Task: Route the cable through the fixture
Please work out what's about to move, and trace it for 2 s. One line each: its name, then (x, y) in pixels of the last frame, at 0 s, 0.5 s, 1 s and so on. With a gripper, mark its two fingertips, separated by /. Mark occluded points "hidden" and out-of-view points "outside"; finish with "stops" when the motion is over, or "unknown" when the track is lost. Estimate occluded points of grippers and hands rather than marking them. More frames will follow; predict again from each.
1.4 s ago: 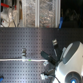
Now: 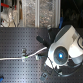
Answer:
robot's right gripper: (52, 50)/(53, 49) (52, 54)/(52, 53) (50, 56)/(51, 55) (48, 56)/(49, 55) (46, 56)/(46, 56)

